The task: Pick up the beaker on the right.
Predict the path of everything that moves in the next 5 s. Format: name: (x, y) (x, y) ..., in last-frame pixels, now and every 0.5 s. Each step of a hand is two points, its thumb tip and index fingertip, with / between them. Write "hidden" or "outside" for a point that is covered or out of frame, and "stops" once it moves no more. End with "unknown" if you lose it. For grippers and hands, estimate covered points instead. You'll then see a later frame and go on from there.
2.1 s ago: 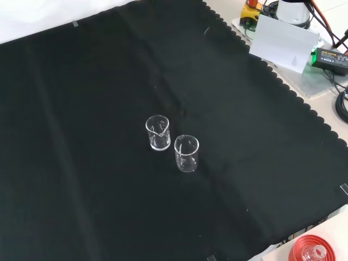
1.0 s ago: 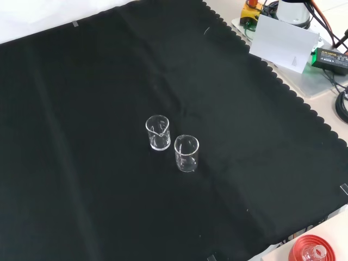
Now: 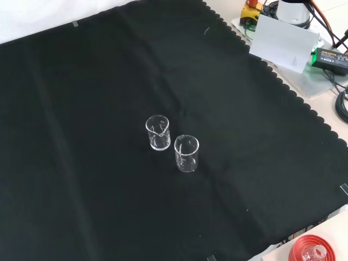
white and black robot hand: outside (163, 15)/(123, 10) (158, 35)/(118, 29) (157, 51)/(116, 47) (159, 76)/(117, 78) (162, 88)/(120, 92) (163, 93)/(121, 98) (163, 97)/(121, 104) (163, 102)/(122, 111) (165, 106)/(125, 117) (167, 110)/(127, 121)

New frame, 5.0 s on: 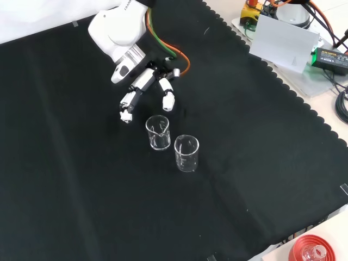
white and black robot hand: (167, 110)/(127, 121) (171, 113)/(132, 126) (173, 115)/(133, 127) (175, 118)/(136, 130) (176, 121)/(137, 133) (176, 125)/(137, 137) (175, 127)/(136, 137) (174, 127)/(136, 138) (174, 127)/(136, 138) (174, 129)/(138, 140) (173, 130)/(139, 141)

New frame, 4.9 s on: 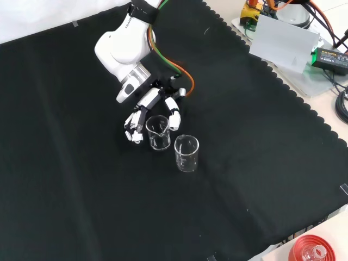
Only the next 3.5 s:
clear glass beaker: (158, 133) (158, 133) (157, 133) (158, 131) (157, 127) (157, 123) (159, 119) (161, 115)
white and black robot hand: (173, 129)/(139, 141) (173, 131)/(141, 142) (172, 132)/(143, 142) (174, 131)/(145, 139) (172, 126)/(145, 135) (173, 122)/(146, 132) (175, 118)/(147, 128) (177, 114)/(149, 124)

